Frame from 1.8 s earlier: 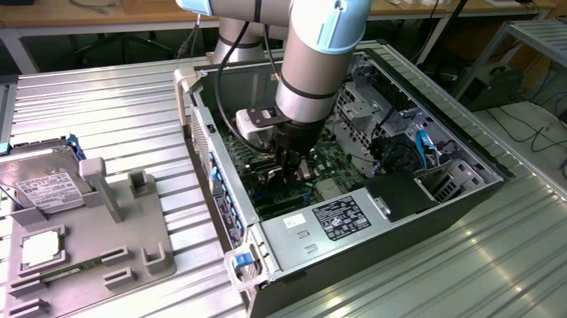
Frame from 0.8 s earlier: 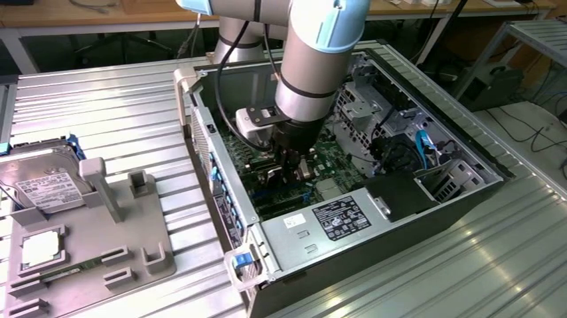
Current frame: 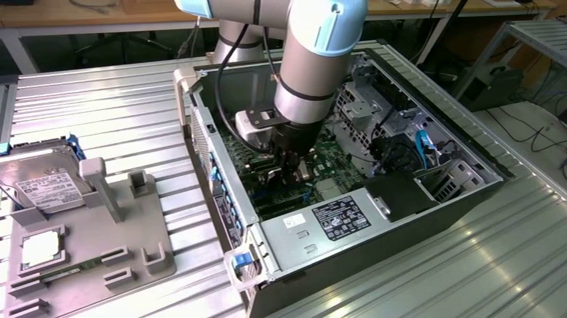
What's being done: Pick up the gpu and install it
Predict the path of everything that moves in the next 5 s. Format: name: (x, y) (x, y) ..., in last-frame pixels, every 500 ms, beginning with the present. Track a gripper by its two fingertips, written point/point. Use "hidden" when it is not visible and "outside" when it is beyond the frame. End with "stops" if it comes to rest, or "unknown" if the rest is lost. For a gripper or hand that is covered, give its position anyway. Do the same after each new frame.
gripper: (277, 177)/(281, 186) (277, 178)/(281, 186) (277, 178)/(281, 186) (276, 176)/(282, 187) (278, 168)/(284, 180) (281, 158)/(286, 170) (281, 157)/(287, 169) (283, 161)/(285, 165) stops

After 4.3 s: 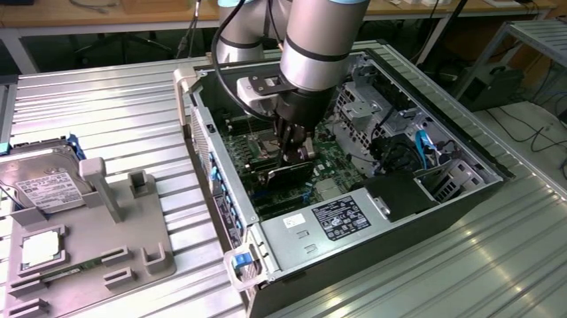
gripper: (284, 163)/(284, 163) (284, 163)/(284, 163) (283, 163)/(284, 163) (276, 167)/(276, 167) (268, 170)/(269, 171) (263, 170)/(263, 171) (262, 169)/(263, 169) (260, 166)/(260, 166) (258, 166)/(258, 166) (252, 166)/(252, 166) (245, 165)/(245, 166)

